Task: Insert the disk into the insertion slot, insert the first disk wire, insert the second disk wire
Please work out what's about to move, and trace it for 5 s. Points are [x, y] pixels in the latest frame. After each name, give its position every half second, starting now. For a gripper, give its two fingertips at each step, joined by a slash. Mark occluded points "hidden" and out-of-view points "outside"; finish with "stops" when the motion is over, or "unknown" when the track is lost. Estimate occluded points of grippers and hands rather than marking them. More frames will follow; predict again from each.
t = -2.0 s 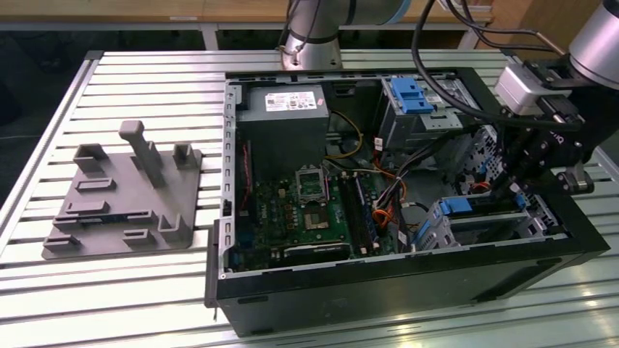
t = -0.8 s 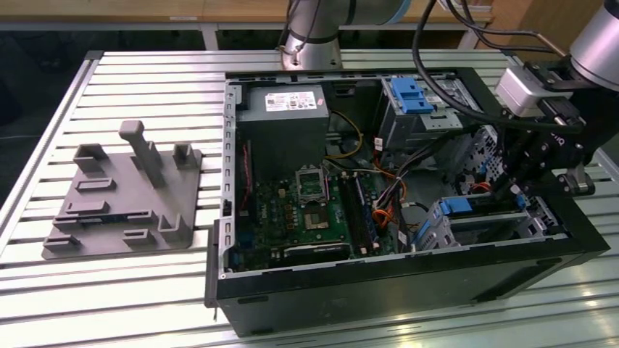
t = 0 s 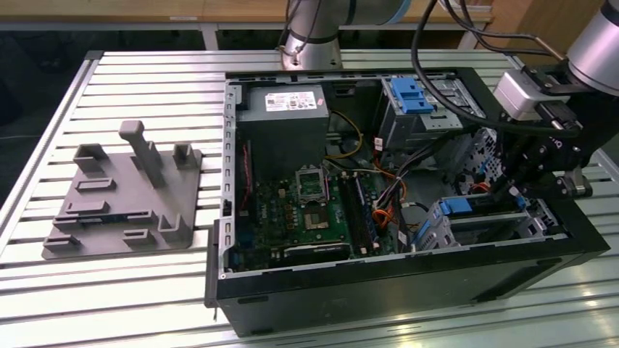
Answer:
gripper: [498, 197]/[500, 201] [497, 198]/[500, 203] [498, 190]/[506, 203] [505, 178]/[514, 191] [513, 168]/[522, 181] [513, 168]/[522, 181] [512, 167]/[522, 181] [512, 167]/[522, 181] [510, 164]/[519, 177] [503, 159]/[512, 171] [496, 163]/[505, 175]

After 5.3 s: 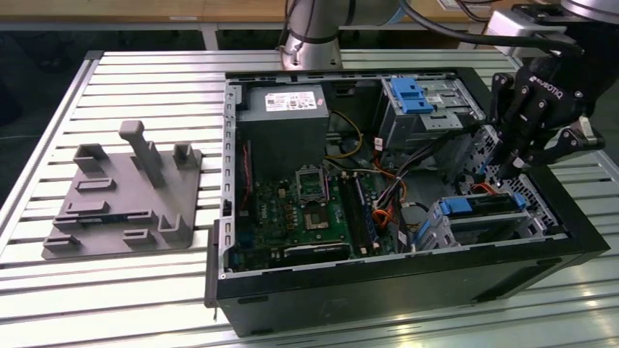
gripper: [495, 166]/[505, 178] [489, 165]/[499, 176] [483, 165]/[492, 176] [480, 168]/[490, 178] [475, 170]/[485, 179] stops

